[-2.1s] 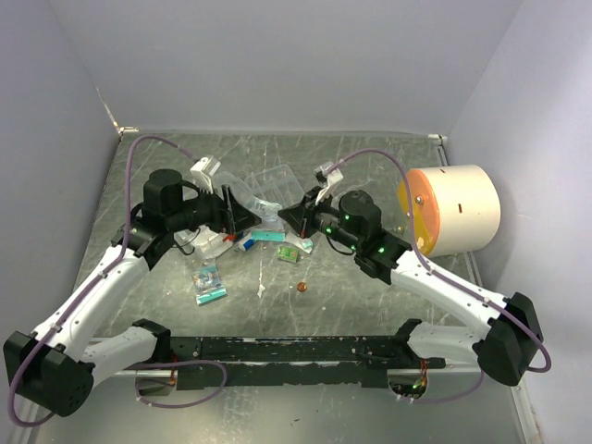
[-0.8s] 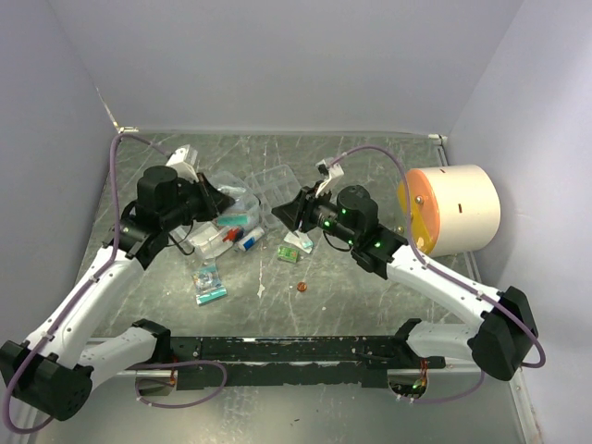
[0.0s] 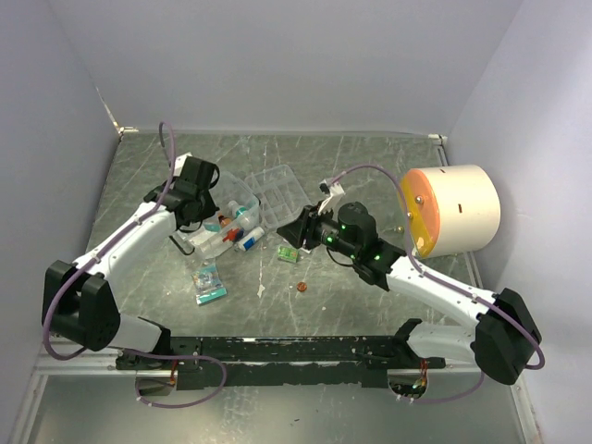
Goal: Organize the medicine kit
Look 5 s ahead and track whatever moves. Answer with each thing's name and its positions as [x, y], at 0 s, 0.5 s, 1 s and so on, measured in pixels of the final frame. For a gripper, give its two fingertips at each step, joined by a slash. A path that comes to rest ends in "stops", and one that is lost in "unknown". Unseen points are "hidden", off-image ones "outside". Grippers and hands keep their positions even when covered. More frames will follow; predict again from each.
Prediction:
teal-topped bag of white supplies: [205, 227] [205, 233] [206, 237] stops
teal-topped clear bag of small items: [208, 284] [208, 284] [208, 284] [208, 284] [208, 284] [208, 284] [208, 284] [208, 284] [207, 284] [205, 285] [227, 277]
robot's left gripper: [207, 211]/[208, 211] [207, 223]/[208, 223] [202, 231]/[213, 226] [193, 231]/[203, 226] [185, 196]/[208, 190] [181, 187]/[209, 184] [171, 186]/[200, 183] [168, 187]/[196, 184] stops
robot's right gripper: [278, 229]/[286, 226] [276, 231]/[283, 228] [274, 232]/[281, 230] [274, 233]/[281, 230] [277, 235]/[286, 234] [252, 260]/[263, 258] [218, 277]/[230, 276] [218, 285]/[229, 283] [217, 289]/[226, 288] [216, 288]/[221, 288] [235, 281]/[236, 281]

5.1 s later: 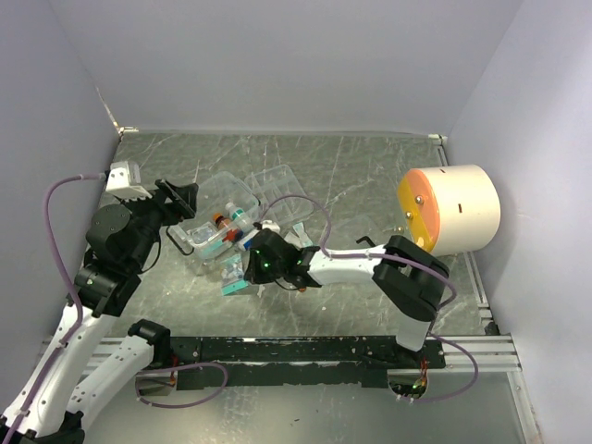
teal-topped clear bag of small items: [234, 275] [240, 278] [239, 279] [239, 279] [245, 279] [252, 281] [256, 280] [255, 279] [258, 268] [249, 245] [241, 237]
robot's left gripper: [167, 187]/[194, 183] [167, 187]/[194, 183] [167, 187]/[195, 183] [167, 187]/[194, 182] [171, 187]/[198, 183] [212, 212]/[232, 211] [198, 216]/[219, 213] [194, 217]/[215, 212] [202, 227]/[222, 220] [225, 236]/[239, 232] [232, 232]/[237, 231]
robot's right gripper: [244, 277]/[245, 277] [241, 267]/[257, 264] [239, 265]/[253, 261] [236, 270]/[251, 264] [247, 268]/[252, 267] [257, 244]/[264, 242] [252, 266]/[266, 262] [256, 268]/[260, 267] [264, 257]/[267, 256] [252, 233]/[255, 232] [246, 226]/[250, 225]

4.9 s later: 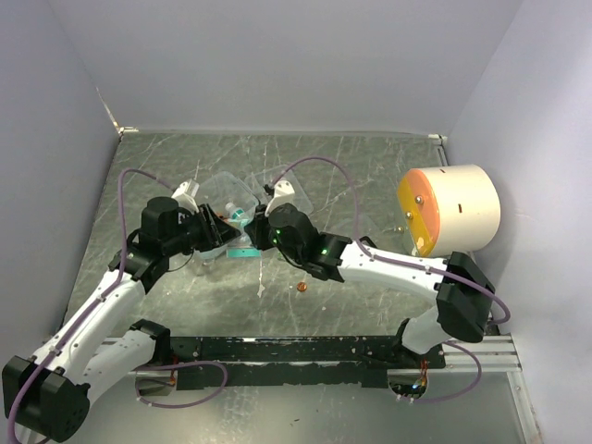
teal-topped clear bag of small items: [243, 240] [230, 228] [205, 211] [203, 219] [201, 226] [201, 230] stops
robot's left gripper: [231, 233]/[238, 231] [220, 221]/[224, 220] [195, 202]/[199, 200] [198, 214]/[202, 212] [199, 222]/[205, 220] [191, 227]/[200, 223] [188, 209]/[205, 202] [191, 174]/[219, 176] [197, 180]/[221, 184] [191, 179]/[215, 184] [192, 181]/[216, 187]
robot's right gripper: [246, 227]/[249, 226] [251, 227]/[267, 224] [266, 234]/[281, 232] [274, 236]/[289, 234] [275, 237]/[289, 236] [274, 237]/[288, 236] [280, 235]/[294, 235] [298, 231]/[317, 229] [281, 230]/[294, 232] [257, 242]/[266, 247] [255, 229]/[263, 237]

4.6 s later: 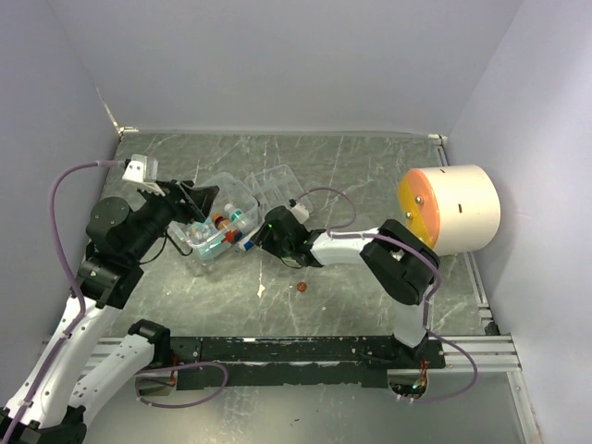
white roll with blue label: [251, 240] [251, 240] [254, 242] [273, 234] [278, 225] [273, 222] [264, 217] [237, 191] hidden [213, 197] [213, 196]
robot's left gripper: [192, 181]/[216, 186] [192, 181]/[216, 186] [192, 181]/[216, 186] [210, 186]/[233, 192] [260, 208]/[272, 216] [271, 219]/[278, 223] [266, 218]/[269, 219] [231, 191]/[236, 194] [225, 198]/[228, 202] [216, 193]/[220, 196] [214, 193]/[218, 196]
robot's right gripper: [252, 238]/[262, 245] [258, 229]/[266, 237] [261, 232]/[261, 232] [284, 225]/[284, 225] [288, 212]/[288, 212] [279, 213]/[280, 213] [275, 214]/[288, 210] [290, 219]/[304, 216] [300, 227]/[313, 225] [298, 231]/[311, 227] [296, 231]/[309, 228]

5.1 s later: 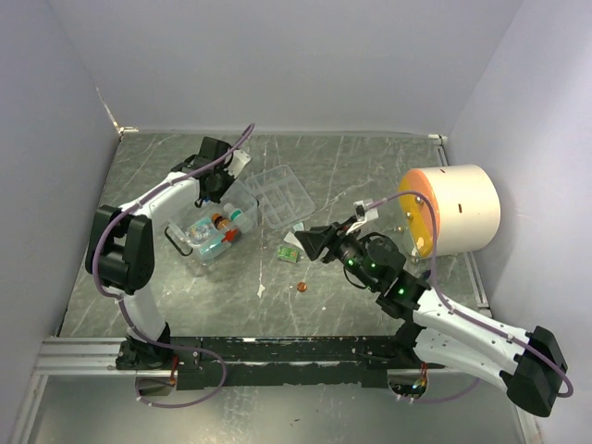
robot's left gripper: [214, 192]/[218, 195] [209, 191]/[221, 201] [215, 191]/[222, 196] [201, 159]/[218, 166] [189, 170]/[214, 176] [185, 169]/[210, 165] [178, 171]/[205, 166] [185, 176]/[212, 173] [198, 180]/[223, 184] stops
robot's right gripper: [297, 231]/[310, 227] [298, 230]/[311, 227] [300, 231]/[313, 228] [300, 234]/[316, 232] [298, 235]/[315, 234] [295, 238]/[312, 237] [294, 235]/[311, 234] [292, 237]/[309, 232] [279, 253]/[292, 241] [280, 259]/[290, 249] [283, 257]/[289, 252]

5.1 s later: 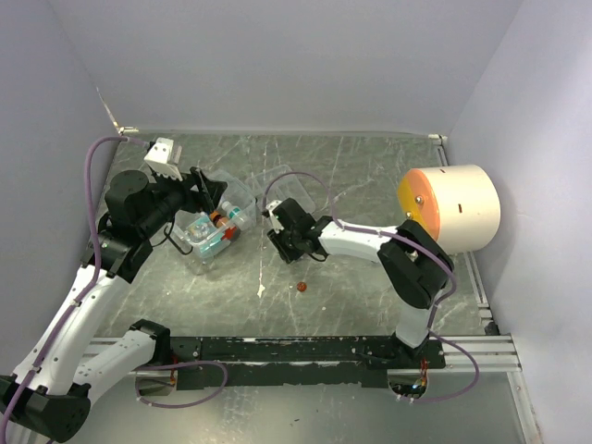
clear divided tray: [279, 196] [280, 197] [281, 198] [283, 199] [287, 201] [291, 203] [295, 206] stops
white and teal bandage strips: hidden hidden hidden [300, 240] [302, 243] [304, 246] [307, 250] stops
robot's right gripper: [283, 256]/[289, 251] [295, 203]/[304, 200] [292, 189]/[300, 187] [290, 195]/[298, 192] [290, 201]/[304, 196] [303, 214]/[317, 209] [316, 225]/[331, 221] [310, 240]/[319, 239] [313, 252]/[320, 251] [308, 246]/[316, 244] [310, 246]/[313, 246]

